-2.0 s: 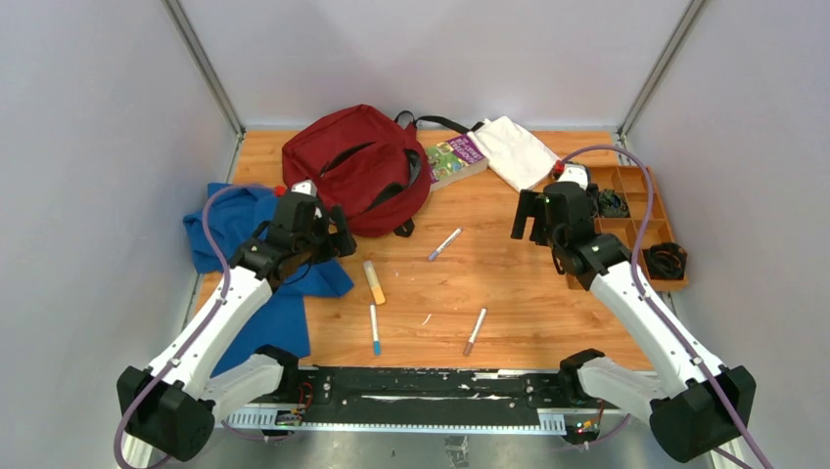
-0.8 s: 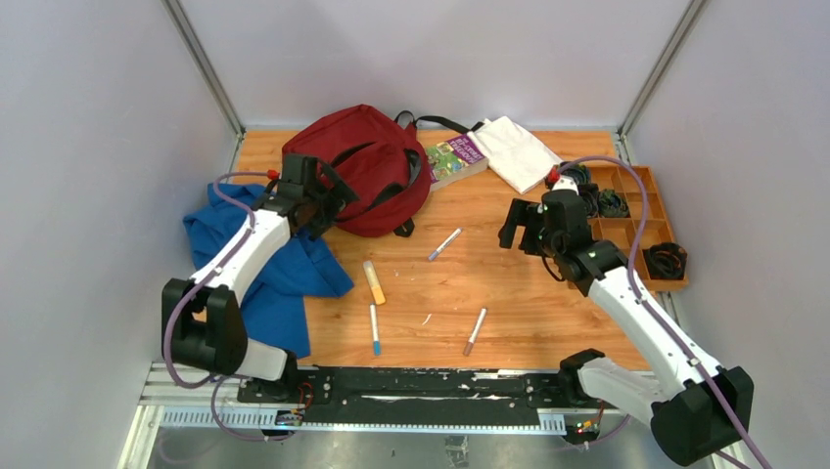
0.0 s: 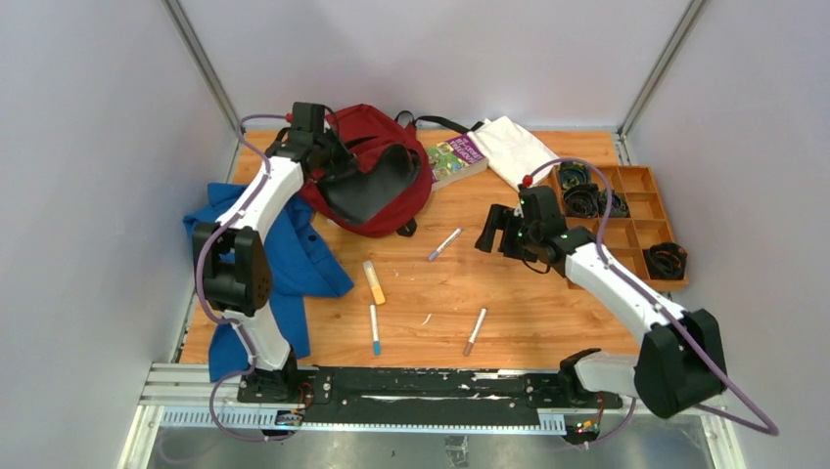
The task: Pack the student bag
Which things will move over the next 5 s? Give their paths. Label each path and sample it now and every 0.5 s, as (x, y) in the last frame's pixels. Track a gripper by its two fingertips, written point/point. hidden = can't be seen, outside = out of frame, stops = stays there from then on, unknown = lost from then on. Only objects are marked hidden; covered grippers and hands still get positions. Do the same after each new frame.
red backpack: (359, 171) (358, 171) (357, 170) (350, 157) (339, 141) (333, 136) (333, 141) (331, 144) (323, 144) (320, 149) (320, 155)
Little Women book: hidden hidden hidden (363, 200) (363, 200) (362, 199) (353, 199) (347, 198) stops
robot's left gripper: (360, 162)/(360, 162) (358, 170)/(394, 180) (379, 183)/(407, 207) (382, 163)/(382, 163) (321, 101)/(321, 101) (323, 108)/(323, 108) (321, 124)/(321, 124) (321, 132)/(321, 132) (302, 128)/(302, 128) (296, 150)/(296, 150) (314, 168)/(314, 168)
robot's right gripper: (476, 245)/(505, 251) (458, 236)/(484, 245) (457, 232)/(482, 241) (459, 234)/(484, 243) (440, 215)/(460, 224) (382, 202)/(401, 211) (367, 202)/(367, 202) (373, 195)/(374, 196) (365, 207)/(378, 213) (354, 203)/(368, 210) (357, 208)/(364, 212)

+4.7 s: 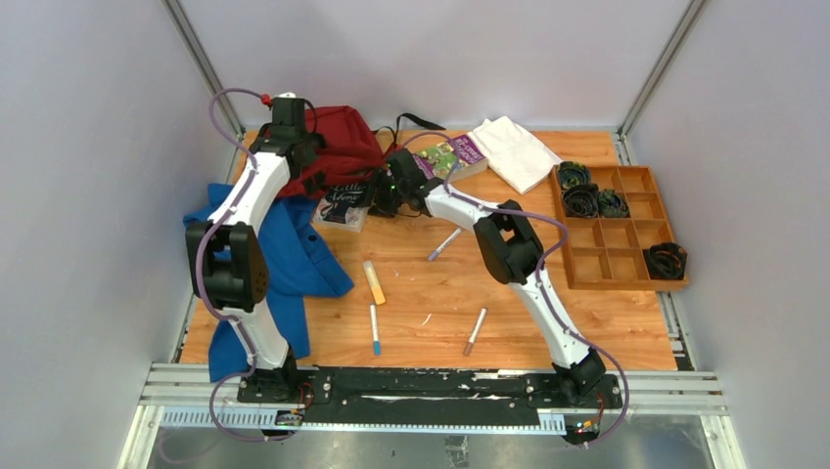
Little Women book: (346, 198) (346, 198) (346, 198) (346, 198) hidden hidden hidden hidden (366, 210) (386, 216) (402, 221)
robot's left gripper: (303, 156)/(303, 156) (323, 190)/(323, 190) (309, 181)/(341, 170) (360, 190)/(392, 201) (362, 220)/(379, 230) (349, 212)/(364, 222) (348, 214)/(360, 223) (356, 220)/(357, 220) (371, 215)/(372, 215) (408, 221)/(408, 221) (395, 213)/(419, 216)
robot's right gripper: (353, 204)/(366, 212) (360, 210)/(361, 210) (367, 214)/(367, 214) (422, 221)/(430, 226) (456, 196)/(465, 200) (460, 204)/(468, 207) (459, 206)/(466, 210) (460, 207)/(465, 210) (460, 208)/(465, 211) (456, 219)/(463, 223) (438, 223)/(448, 228)

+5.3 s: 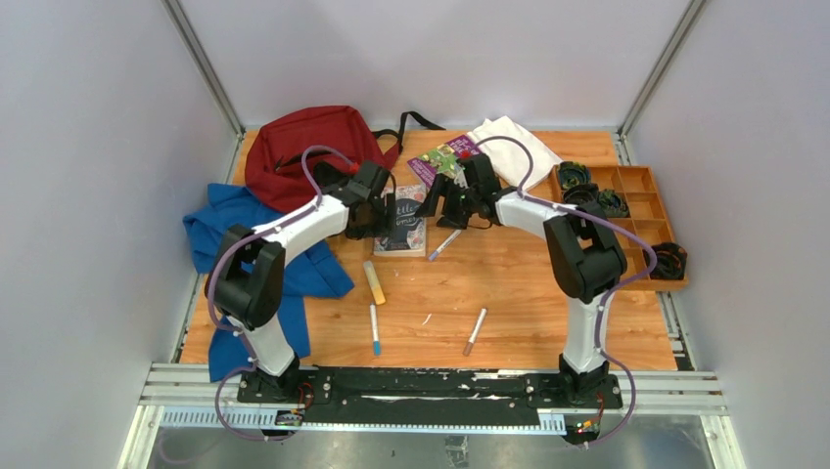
Little Women book: (401, 220) (399, 220) (402, 229) (407, 240) (410, 244) (411, 240) (406, 218) (400, 170) (406, 136) (410, 135) (402, 143)
robot's left gripper: (367, 234)/(393, 233) (376, 243)/(398, 239) (373, 244)/(398, 242) (373, 228)/(405, 226) (376, 239)/(406, 234) (387, 247)/(407, 236) (394, 225)/(398, 223) (385, 161)/(389, 158) (392, 142)/(394, 138) (398, 143)/(399, 139) (385, 150)/(387, 146)
robot's right gripper: (415, 215)/(435, 224) (413, 226)/(421, 229) (416, 227)/(416, 227) (423, 234)/(423, 234) (432, 241)/(432, 241) (429, 240)/(429, 240) (430, 235)/(440, 247) (437, 219)/(445, 232) (431, 204)/(429, 214) (424, 170)/(417, 181) (427, 155)/(420, 165)

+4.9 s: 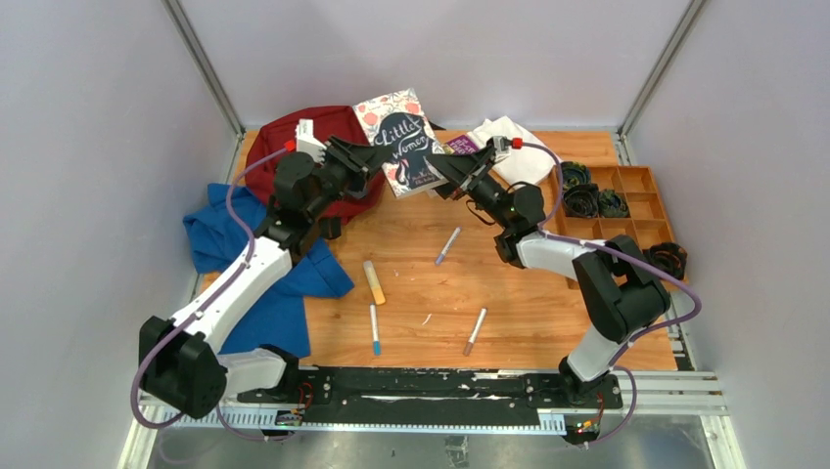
red backpack: (319, 161) (319, 161) (319, 161) (319, 162) (319, 163) (320, 162) (322, 161) (355, 158) (380, 208) stops
Little Women book: (402, 143) (402, 143) (415, 154) (452, 180) (485, 203) (484, 204) (484, 205) (485, 205) (498, 213) (504, 216) (504, 216)
robot's left gripper: (390, 151)/(392, 147) (391, 150)/(394, 147) (367, 158)/(391, 144) (331, 156)/(368, 171) (327, 167)/(350, 192) (323, 184)/(342, 206) (335, 181)/(335, 181) (370, 134)/(371, 134) (394, 174)/(421, 185) (404, 223)/(426, 241) (409, 228)/(433, 244)
robot's right gripper: (427, 156)/(419, 166) (418, 159)/(412, 167) (436, 174)/(434, 179) (494, 205)/(496, 209) (492, 214)/(495, 217) (491, 214)/(493, 219) (491, 215)/(493, 219) (492, 215)/(494, 219) (506, 222)/(509, 226) stops

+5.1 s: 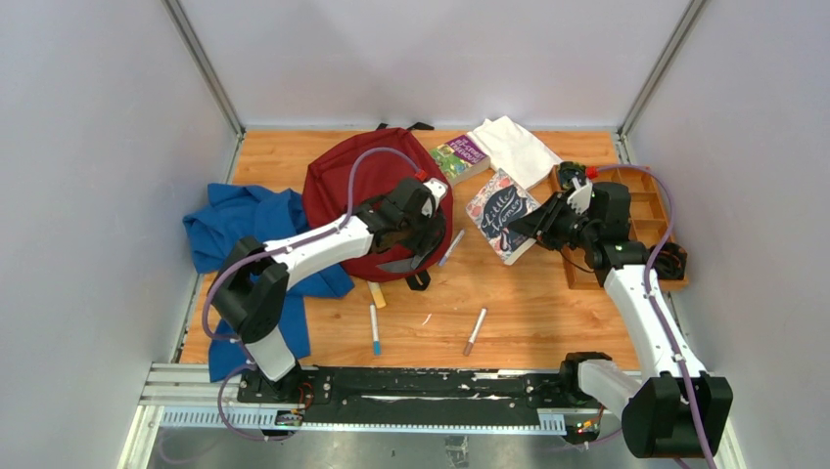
Little Women book: (504, 216) (499, 216) (437, 231) (405, 217) (392, 196) hidden (375, 210) (368, 212) (359, 207) (366, 209) (366, 210)
robot's left gripper: (410, 230)/(429, 242) (413, 201)/(413, 201) (382, 135)/(382, 135) (386, 139)/(386, 139) (391, 143)/(391, 143) (380, 145)/(380, 145) (364, 140)/(364, 140) (373, 142)/(373, 142) (375, 148)/(375, 148) (370, 146)/(370, 146) (368, 149)/(368, 149)
robot's right gripper: (511, 225)/(515, 228) (505, 225)/(509, 228) (441, 249)/(445, 251) (406, 213)/(409, 217) (371, 185)/(374, 189) (359, 186)/(376, 203) (367, 201)/(390, 216) (379, 217)/(383, 220) (361, 199)/(365, 203) (368, 205)/(391, 218) (415, 214)/(443, 223)

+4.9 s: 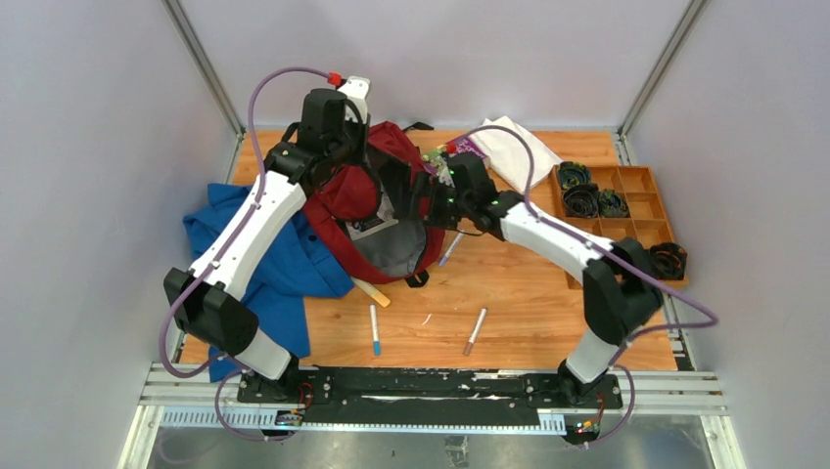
purple and green book: (449, 165) (449, 165) (449, 165) (448, 159) (449, 160) (465, 169) (472, 184) (469, 197) (457, 205) (437, 179) (438, 176)
robot's left gripper: (366, 145)/(366, 145) (359, 177)/(393, 187) (390, 143)/(422, 152) (425, 165)/(452, 168) (421, 168)/(449, 171) (417, 160)/(445, 164) (424, 172)/(450, 179) (442, 195)/(460, 199) (455, 187)/(457, 186) (425, 159)/(429, 156) (425, 160)/(428, 155)
robot's right gripper: (395, 214)/(423, 221) (463, 181)/(487, 197) (455, 164)/(472, 182) (459, 167)/(465, 176) (462, 167)/(462, 167) (476, 167)/(476, 167) (495, 181)/(495, 181) (490, 186)/(490, 186) (477, 197)/(488, 200) (474, 232)/(485, 249) (462, 206)/(458, 223)

